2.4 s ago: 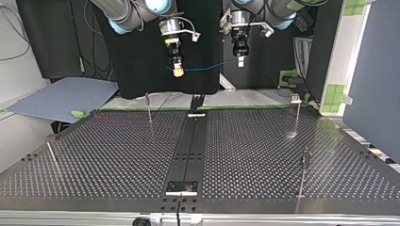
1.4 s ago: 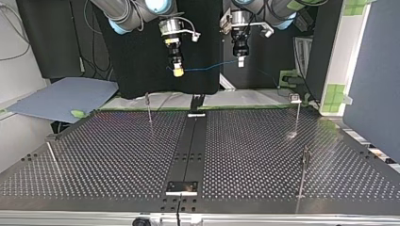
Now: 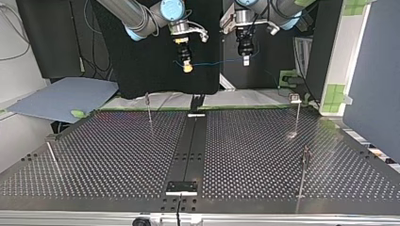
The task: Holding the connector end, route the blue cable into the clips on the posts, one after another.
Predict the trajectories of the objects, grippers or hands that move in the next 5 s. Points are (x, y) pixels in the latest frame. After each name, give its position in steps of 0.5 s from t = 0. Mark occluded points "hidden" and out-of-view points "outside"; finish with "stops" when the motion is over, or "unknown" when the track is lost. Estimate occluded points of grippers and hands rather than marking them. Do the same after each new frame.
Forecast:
blue cable: (230, 61) (235, 65) (239, 69) (246, 76) (258, 84) (270, 88) (282, 100) (291, 117) (296, 129) (298, 132) (299, 136)
robot's left gripper: (246, 64) (251, 66) (260, 68) (270, 80) (285, 89) (292, 91) (300, 104) (321, 124) (339, 143) (331, 144) (331, 150)
robot's right gripper: (187, 67) (191, 70) (198, 79) (200, 88) (207, 95) (218, 103) (227, 111) (232, 118) (234, 130) (228, 131) (234, 133)

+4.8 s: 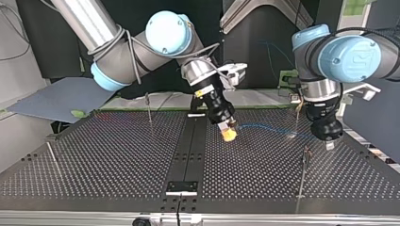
blue cable: (299, 134) (300, 139) (301, 144) (300, 147) (299, 157) stops
robot's left gripper: (330, 147) (330, 152) (332, 157) (335, 168) (339, 176) (341, 185) (341, 187) (339, 189) (339, 187) (328, 175) (320, 161)
robot's right gripper: (231, 131) (240, 134) (239, 138) (232, 145) (223, 151) (217, 158) (220, 166) stops

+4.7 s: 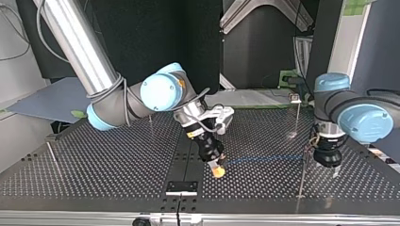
robot's left gripper: (327, 170) (319, 151) (318, 137) (313, 136) (313, 138) (314, 139) (308, 139) (309, 138) (296, 143) (282, 157) (287, 168)

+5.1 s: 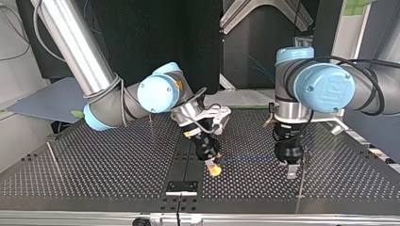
blue cable: (295, 155) (295, 157) (294, 157) (293, 154) (290, 150) (287, 150) (285, 149) (283, 147) (280, 147) (277, 146) (274, 144)
robot's left gripper: (288, 170) (289, 170) (286, 168) (275, 161) (247, 148) (234, 136) (227, 130) (224, 120) (218, 113) (210, 103) (206, 101)
robot's right gripper: (217, 165) (216, 165) (216, 165) (212, 161) (200, 148) (193, 132) (188, 121) (185, 113) (184, 106) (182, 99) (180, 93)

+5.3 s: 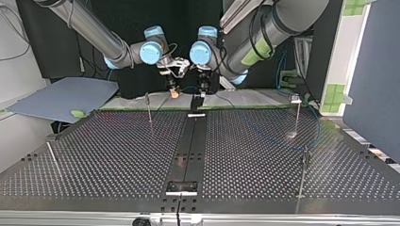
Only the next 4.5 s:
blue cable: (273, 143) (270, 141) (268, 136) (265, 135) (257, 134) (252, 131) (249, 128) (246, 124) (244, 123) (243, 123)
robot's left gripper: (203, 96) (201, 91) (199, 86) (193, 81) (181, 80) (173, 85) (168, 80) (163, 82) (158, 87) (159, 89)
robot's right gripper: (176, 92) (175, 86) (171, 84) (167, 83) (155, 79) (147, 77) (137, 81) (138, 84) (137, 80) (130, 84)

